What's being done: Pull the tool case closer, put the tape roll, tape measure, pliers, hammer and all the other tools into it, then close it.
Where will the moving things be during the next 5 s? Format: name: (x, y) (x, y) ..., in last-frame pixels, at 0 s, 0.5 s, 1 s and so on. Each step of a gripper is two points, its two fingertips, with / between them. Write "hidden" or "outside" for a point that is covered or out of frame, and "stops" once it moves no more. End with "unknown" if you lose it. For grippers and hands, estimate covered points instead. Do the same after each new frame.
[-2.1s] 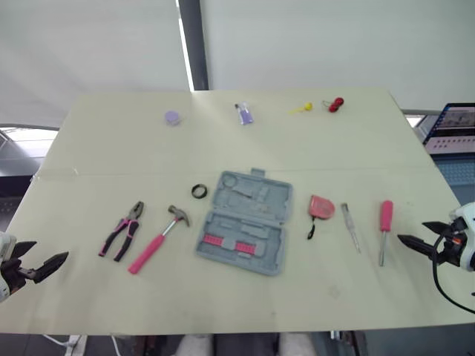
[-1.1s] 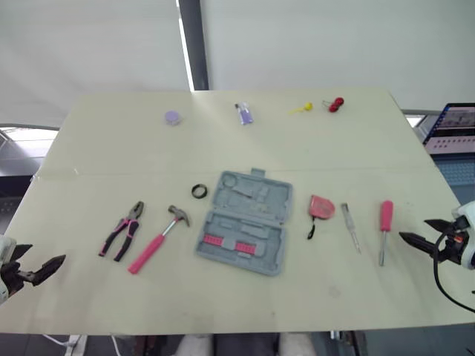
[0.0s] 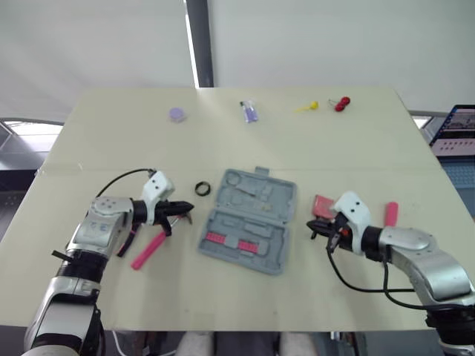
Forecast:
grey tool case: (248, 222) (248, 222) (248, 222) (250, 222) (253, 229) (255, 248) (255, 267) (258, 281) (258, 290) stops
left gripper: (194, 207)/(194, 205) (210, 202)/(209, 201) (217, 206)/(216, 204) (221, 207)/(220, 206) (221, 217)/(220, 216) (218, 240)/(217, 239) (215, 261)/(214, 260) (216, 275)/(214, 274) (216, 283)/(214, 281) (215, 286)/(214, 284) (216, 286)/(214, 285)
right gripper: (306, 224)/(308, 222) (300, 229)/(302, 228) (291, 228)/(293, 227) (286, 225)/(288, 224) (288, 230)/(290, 229) (290, 243)/(292, 242) (291, 258)/(293, 257) (293, 271)/(295, 270) (294, 281)/(296, 280) (294, 287)/(296, 285) (295, 287)/(296, 286)

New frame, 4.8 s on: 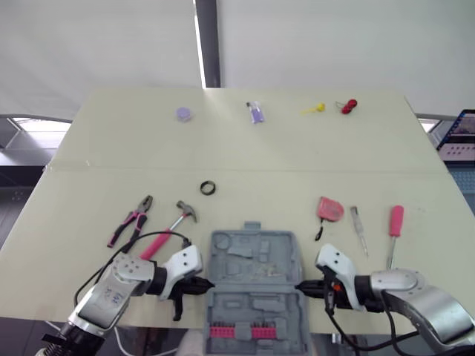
left gripper: (215, 286)/(214, 285) (216, 286)/(215, 285) (215, 286)/(213, 285) (191, 273)/(185, 268) (118, 225)/(98, 215) (49, 216)/(35, 221) (109, 200)/(76, 192) (183, 207)/(170, 185) (204, 194)/(198, 182) (206, 194)/(200, 182) (209, 194)/(202, 182)
right gripper: (295, 287)/(296, 286) (295, 287)/(297, 286) (299, 289)/(301, 287) (322, 274)/(327, 271) (378, 226)/(402, 216) (412, 212)/(445, 209) (369, 191)/(396, 180) (279, 208)/(296, 182) (262, 215)/(279, 185) (259, 216)/(277, 188) (256, 218)/(274, 190)

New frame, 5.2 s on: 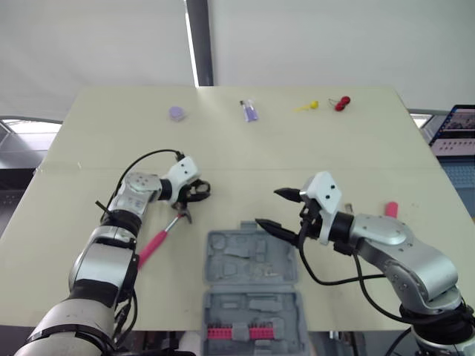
black tape roll: (203, 188) (201, 188) (201, 188) (201, 188) (202, 189) (209, 201) (219, 220) (218, 238) stops
left gripper: (210, 194)/(203, 182) (209, 198)/(203, 185) (210, 198)/(204, 186) (210, 197)/(204, 187) (208, 195)/(205, 188) (214, 206)/(211, 201) (224, 225)/(221, 220) (224, 243)/(222, 237) (222, 246)/(219, 240) stops
right gripper: (255, 219)/(273, 191) (254, 220)/(273, 192) (254, 220)/(272, 192) (253, 221)/(272, 193) (253, 222)/(272, 194) (258, 226)/(274, 196) (266, 234)/(279, 198) (266, 244)/(278, 207) (266, 248)/(278, 211) stops

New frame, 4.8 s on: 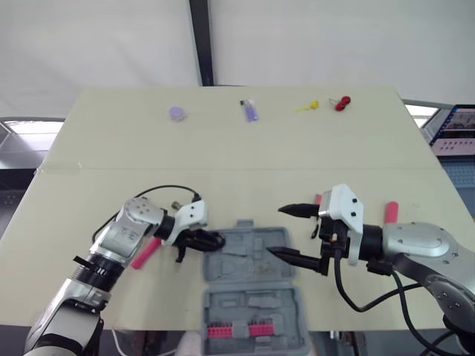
left gripper: (222, 247)/(220, 240) (221, 249)/(222, 237) (229, 237)/(227, 225) (227, 243)/(223, 232) (223, 248)/(222, 234) (222, 234)/(220, 222) (221, 216)/(218, 206) (155, 223)/(149, 220) (72, 237)/(64, 241) (48, 239)/(37, 248) (185, 204)/(164, 185)
right gripper: (266, 248)/(278, 211) (266, 248)/(278, 211) (266, 248)/(278, 211) (266, 245)/(279, 208) (266, 245)/(279, 208) (271, 239)/(285, 204) (277, 231)/(293, 200) (328, 229)/(350, 208) (390, 228)/(420, 219) (410, 223)/(442, 217) (333, 217)/(361, 207)

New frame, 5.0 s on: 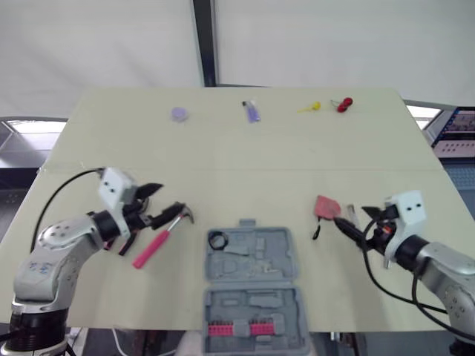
pink tape measure: (325, 208) (325, 208) (325, 208) (325, 208) (324, 210) (326, 226) (331, 251) (337, 276) (339, 281) stops
left gripper: (185, 204)/(164, 185) (240, 246)/(235, 211) (243, 247)/(237, 211) (243, 247)/(237, 212) (245, 247)/(239, 212) (247, 253)/(243, 216) (245, 268)/(246, 228) (242, 284)/(249, 242) (245, 285)/(251, 241) (242, 285)/(248, 242) (237, 286)/(243, 244)
right gripper: (333, 217)/(361, 207) (314, 238)/(331, 229) (303, 229)/(320, 223) (305, 224)/(316, 216) (306, 230)/(314, 221) (323, 255)/(327, 244) (336, 288)/(336, 274) (342, 310)/(341, 289) (350, 298)/(350, 263) (349, 295)/(347, 255) (344, 297)/(336, 258)

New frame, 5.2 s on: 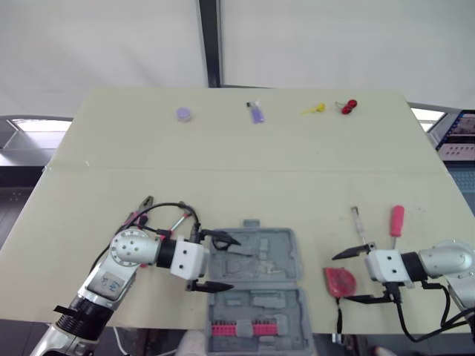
pink tape measure: (339, 283) (339, 283) (331, 263) (316, 229) (293, 240) (283, 243) stops
left gripper: (235, 286)/(241, 245) (235, 285)/(241, 244) (236, 277)/(239, 236) (238, 264)/(235, 223) (236, 264)/(231, 225) (237, 266)/(231, 228) (237, 265)/(230, 227) (237, 264)/(229, 226) (238, 262)/(230, 224) stops
right gripper: (342, 297)/(332, 259) (342, 301)/(332, 263) (331, 281)/(325, 246) (315, 244)/(312, 214) (294, 254)/(290, 225) (285, 257)/(281, 228) (283, 257)/(279, 227) (282, 257)/(277, 227) stops

